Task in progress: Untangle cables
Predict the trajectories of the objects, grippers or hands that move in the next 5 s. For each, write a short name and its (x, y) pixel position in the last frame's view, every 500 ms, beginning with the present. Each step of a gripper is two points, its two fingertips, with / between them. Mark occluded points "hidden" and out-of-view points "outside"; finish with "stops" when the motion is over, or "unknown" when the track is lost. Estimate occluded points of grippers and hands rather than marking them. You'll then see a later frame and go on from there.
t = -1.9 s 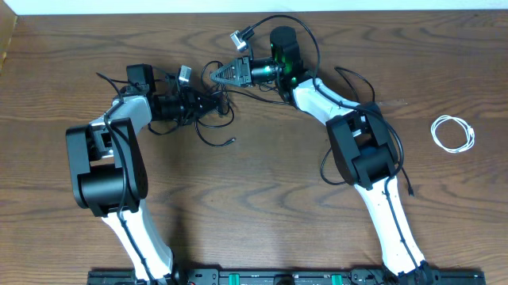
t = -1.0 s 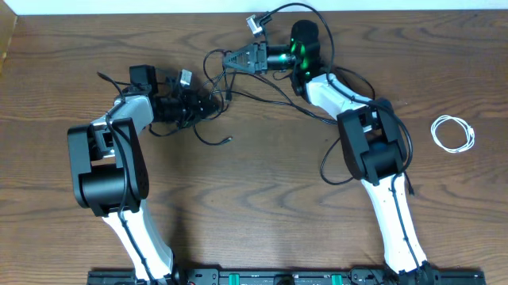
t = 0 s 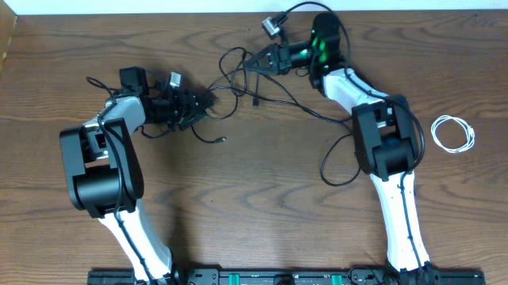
short black cable: (274, 101) (274, 101) (274, 101) (273, 101) (265, 113) (241, 114) (236, 113) (237, 113) (237, 113) (239, 113) (237, 119)
long black cable: (311, 113) (314, 113) (318, 113) (319, 112) (320, 112) (327, 112) (329, 112) (329, 112) (327, 113) stops
robot's left gripper: (205, 112)/(212, 103) (201, 114)/(206, 109) (198, 117)/(203, 111) (197, 117)/(201, 113) (162, 125)/(162, 124) (125, 145)/(125, 143) (141, 138)/(142, 120) (148, 127)/(157, 109) (179, 124)/(195, 108) (189, 119)/(205, 103) (196, 116)/(197, 115)
robot's right gripper: (247, 65)/(247, 65) (265, 60)/(265, 60) (266, 68)/(266, 68) (266, 68)/(266, 68) (267, 68)/(267, 68) (278, 62)/(278, 62) (279, 62)/(279, 62) (278, 62)/(278, 62) (273, 64)/(273, 64) (266, 68)/(266, 68) (266, 68)/(266, 68)

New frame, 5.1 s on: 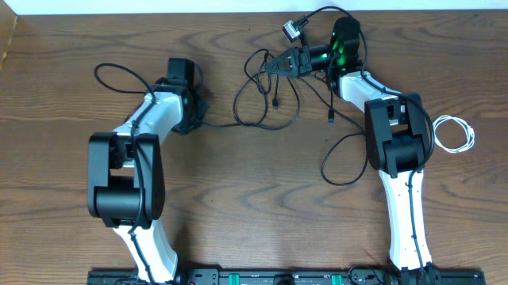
short black cable: (237, 120) (213, 113) (195, 132) (189, 140) (225, 152) (252, 158) (258, 156) (257, 154) (253, 152) stops
long black cable: (324, 114) (320, 112) (317, 121) (317, 132) (320, 135) stops
robot's left gripper: (193, 118)/(194, 117) (122, 107)/(123, 106) (22, 132)/(22, 130) (44, 137)/(44, 135) (142, 117)/(143, 116) (177, 114)/(178, 113) (200, 126)/(201, 125) (195, 104)/(197, 104) (195, 108)/(221, 103) (243, 119)/(268, 121) (255, 129)/(279, 133)
robot's right gripper: (266, 68)/(266, 68) (266, 68)/(266, 68) (291, 55)/(291, 55) (352, 57)/(352, 57) (354, 77)/(354, 77) (354, 86)/(354, 86) (354, 88)/(354, 88) (353, 88)/(353, 88) (353, 89)/(353, 89) (346, 89)/(346, 89) (343, 90)/(343, 90)

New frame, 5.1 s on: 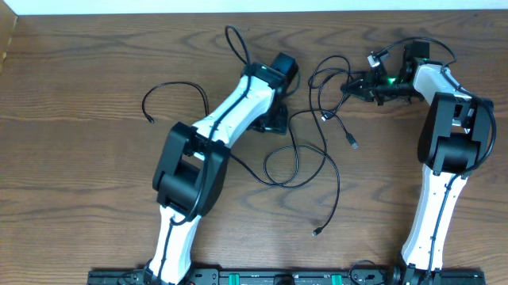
short black cable: (252, 150) (252, 150) (252, 150) (248, 147) (232, 128) (205, 105) (202, 110) stops
long black cable: (320, 137) (320, 137) (320, 137) (320, 137) (320, 137) (320, 137) (334, 135) (392, 113) (428, 100) (433, 101) (435, 99)
robot's left gripper: (251, 126)/(275, 129) (267, 119)/(293, 122) (271, 128)/(295, 131) (282, 134)/(284, 134) (262, 101)/(263, 101) (205, 86)/(207, 85) (204, 99)/(206, 98) (206, 102)/(208, 102) (207, 102)/(208, 101) (206, 102)/(208, 101) (217, 102)/(218, 102)
robot's right gripper: (343, 90)/(343, 90) (343, 90)/(343, 90) (343, 90)/(343, 90) (343, 90)/(343, 90) (343, 90)/(343, 90) (343, 90)/(343, 90) (363, 80)/(363, 80) outside outside (491, 69)/(500, 72) (406, 79)/(423, 85)

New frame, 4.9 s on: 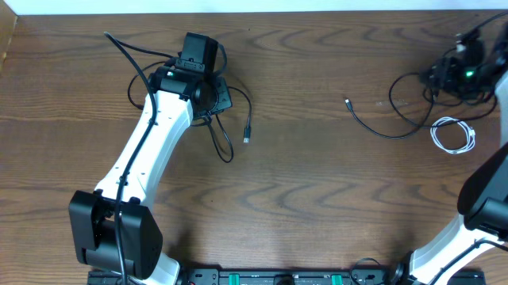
short black cable: (204, 111) (205, 112) (206, 112) (207, 109) (206, 108) (206, 108) (248, 88) (319, 68) (374, 75) (380, 95) (385, 100)
robot's left gripper: (213, 102)/(215, 102) (218, 102)/(221, 101) (222, 102)/(223, 102) (226, 96)/(227, 95) (217, 95)/(219, 94) (216, 94)/(217, 94) (204, 102)/(225, 91) (178, 106)/(198, 90) (177, 106)/(199, 90) (174, 109)/(203, 87) (174, 109)/(204, 87)
robot's right gripper: (423, 76)/(440, 83) (346, 81)/(364, 82) (257, 97)/(274, 88) (226, 120)/(242, 110) (238, 111)/(252, 103) (222, 130)/(232, 120) (238, 114)/(238, 114) outside (413, 42)/(413, 42) (395, 70)/(429, 70) (426, 72)/(472, 73)

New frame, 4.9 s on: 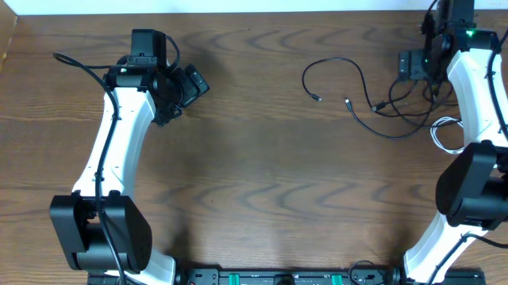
short black cable: (381, 97) (402, 109) stops
robot's right gripper: (407, 72)/(451, 72) (457, 64)/(503, 74) (446, 62)/(489, 72) (446, 62)/(489, 72) (446, 62)/(489, 72) (446, 62)/(489, 72) (453, 64)/(496, 75) outside outside outside (490, 10)/outside

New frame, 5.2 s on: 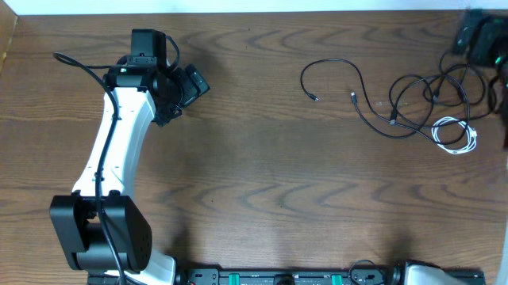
robot's right gripper: (465, 15)/outside (430, 74)/(495, 75) (417, 110)/(477, 110) (426, 136)/(490, 138) (423, 151)/(485, 154) (419, 153)/(479, 155) (415, 145)/(474, 146) (409, 146)/(467, 146) (406, 147)/(462, 147) (383, 158)/(429, 157) (383, 158)/(430, 156)

